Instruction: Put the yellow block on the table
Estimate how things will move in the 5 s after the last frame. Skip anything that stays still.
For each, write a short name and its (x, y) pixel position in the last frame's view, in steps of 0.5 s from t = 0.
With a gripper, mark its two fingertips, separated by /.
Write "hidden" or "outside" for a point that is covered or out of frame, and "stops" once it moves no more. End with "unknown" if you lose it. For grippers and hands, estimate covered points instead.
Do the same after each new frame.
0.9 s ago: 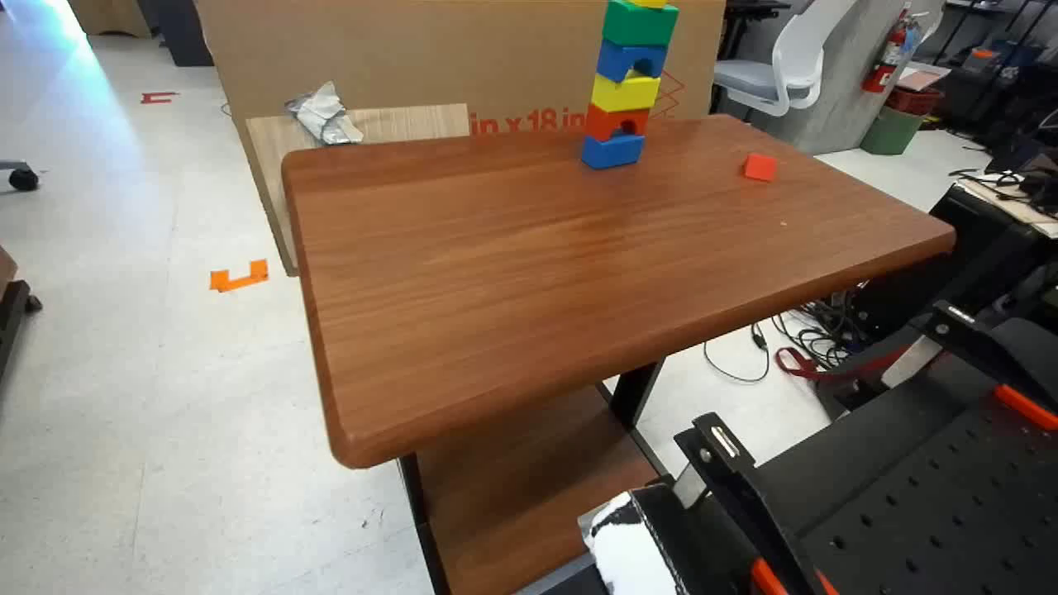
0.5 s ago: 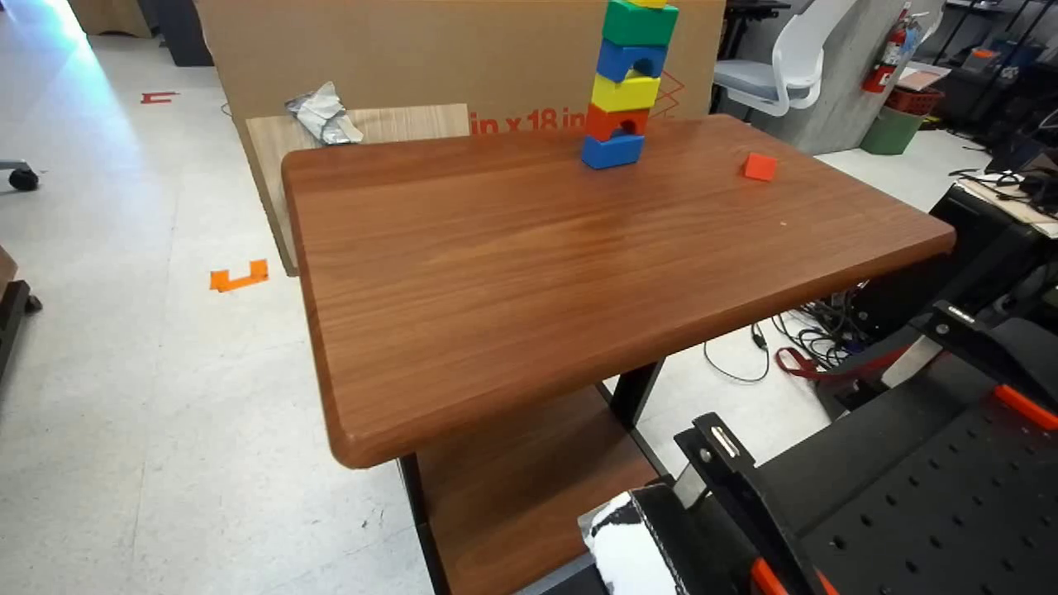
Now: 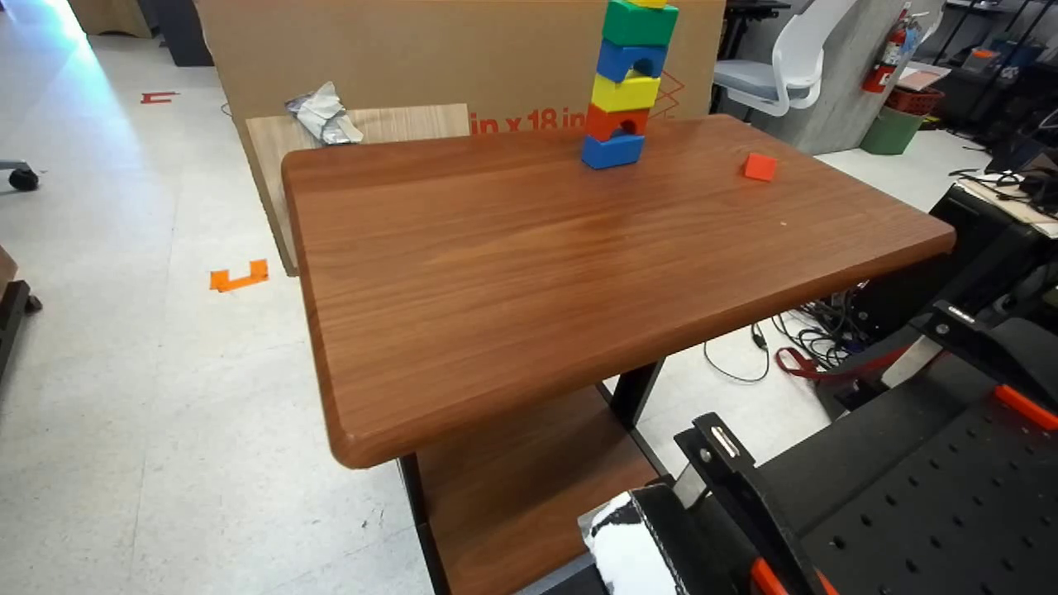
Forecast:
yellow cube: (648, 2) (648, 2) (648, 2) (648, 2) (648, 2) (648, 2) (648, 2) (648, 2) (648, 1) (647, 0) (626, 0)

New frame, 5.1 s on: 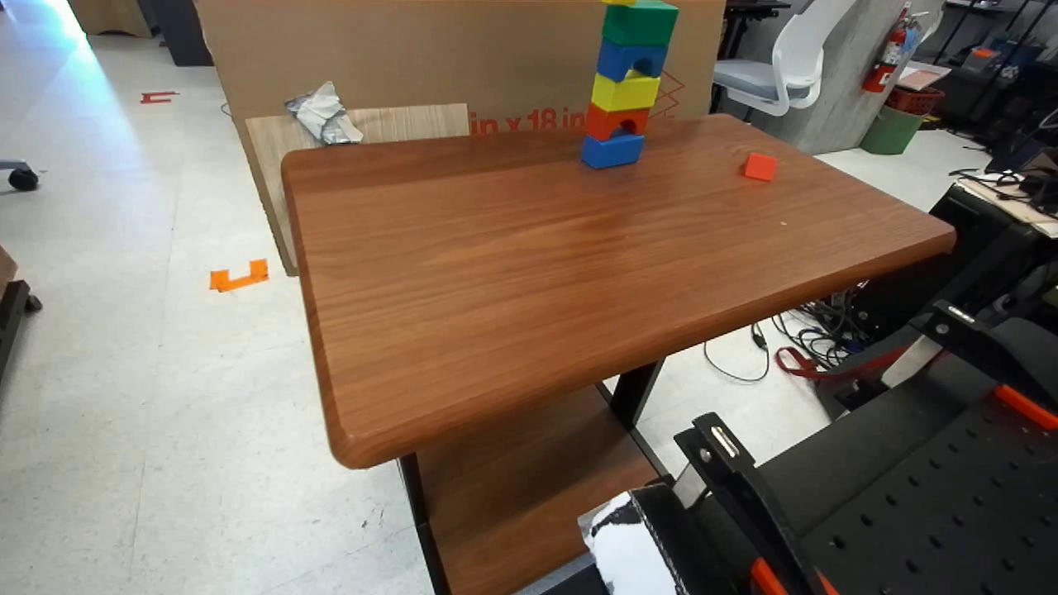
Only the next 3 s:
yellow cube: (618, 0) (597, 70) (591, 155) (592, 182) (594, 199) (595, 208) (595, 208)
black robot gripper: outside (572, 76)/(608, 59) (569, 161)/(601, 143) (567, 176)/(611, 152) (565, 179)/(625, 149) (564, 180)/(632, 147) outside

